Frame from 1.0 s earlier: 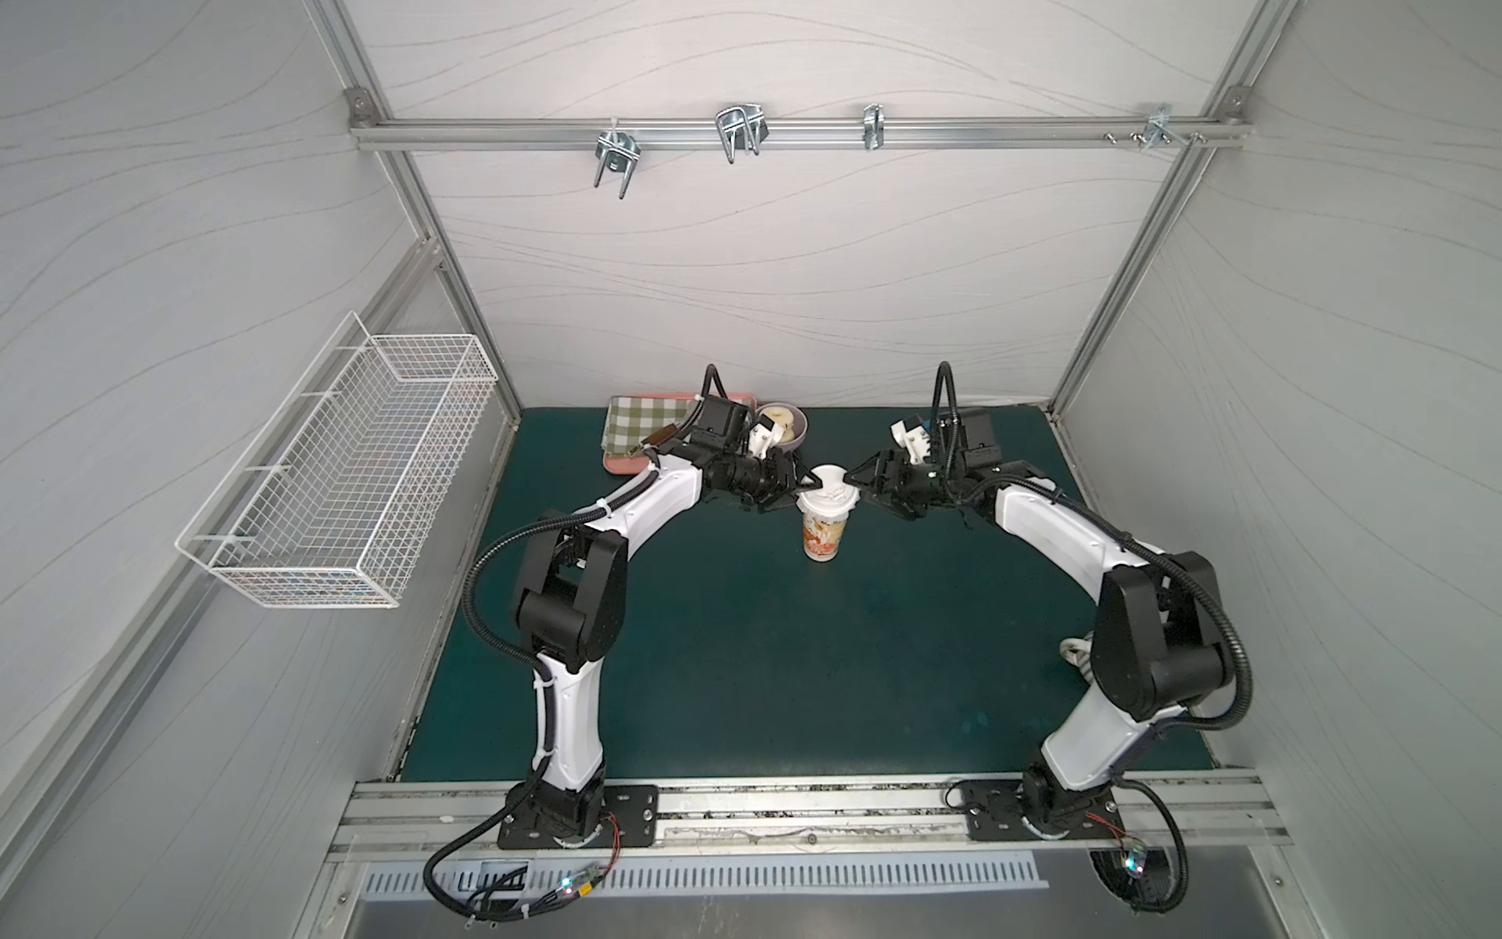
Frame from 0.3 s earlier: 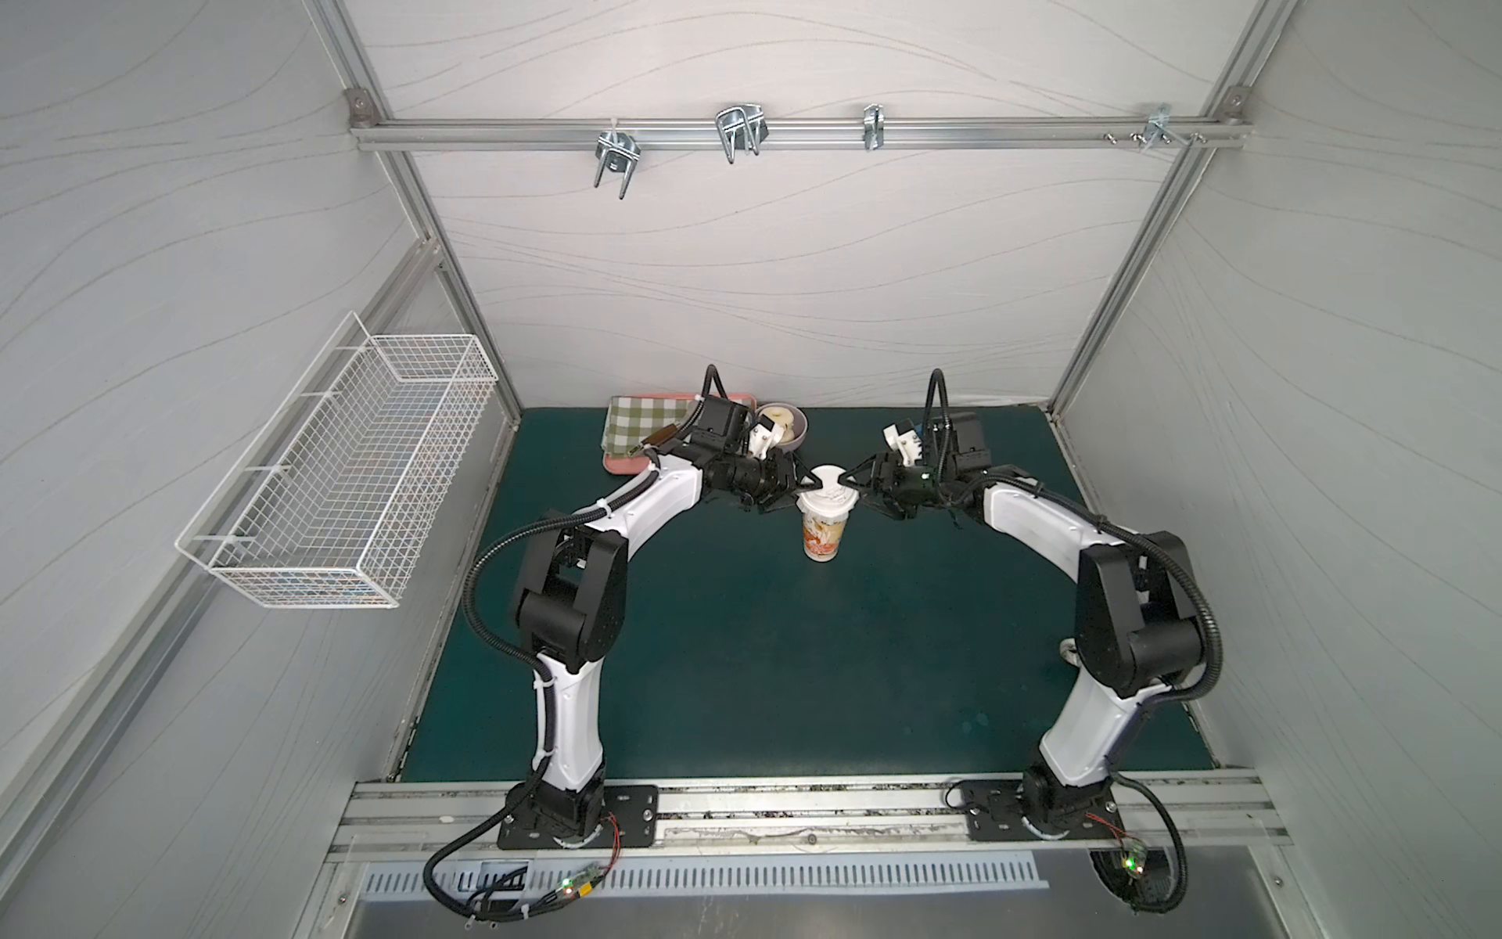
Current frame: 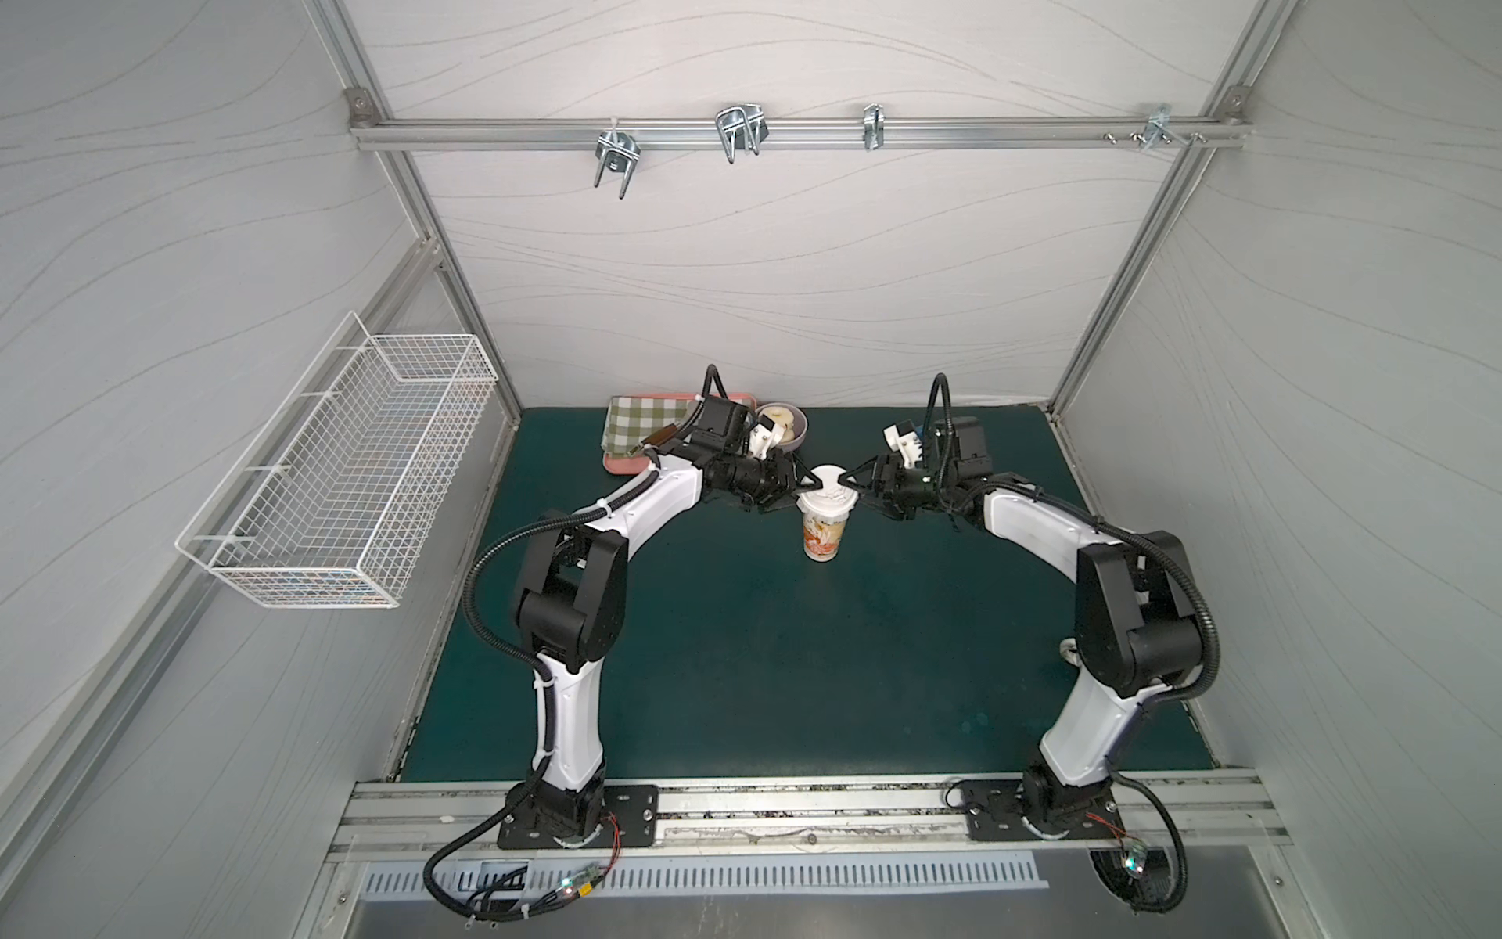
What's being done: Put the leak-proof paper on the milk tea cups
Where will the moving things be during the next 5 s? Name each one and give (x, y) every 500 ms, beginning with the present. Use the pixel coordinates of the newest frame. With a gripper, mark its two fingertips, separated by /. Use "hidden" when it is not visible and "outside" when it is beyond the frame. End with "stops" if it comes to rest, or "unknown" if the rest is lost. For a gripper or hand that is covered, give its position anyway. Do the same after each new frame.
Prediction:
left gripper: (821, 486)/(812, 474) (821, 486)/(812, 474) (821, 486)/(812, 474) (821, 486)/(812, 474) (822, 486)/(812, 475) (823, 487)/(814, 476) (824, 487)/(814, 475) (785, 488)/(775, 469) (676, 509)/(666, 474) (638, 575)/(634, 547) (645, 568)/(641, 540)
right gripper: (838, 481)/(842, 474) (845, 465)/(842, 458) (838, 467)/(836, 460) (838, 469)/(836, 465) (836, 470)/(834, 465) (830, 471)/(830, 465) (833, 465)/(835, 456) (887, 490)/(874, 459) (946, 528)/(953, 502) (941, 573)/(946, 547) (943, 559)/(948, 531)

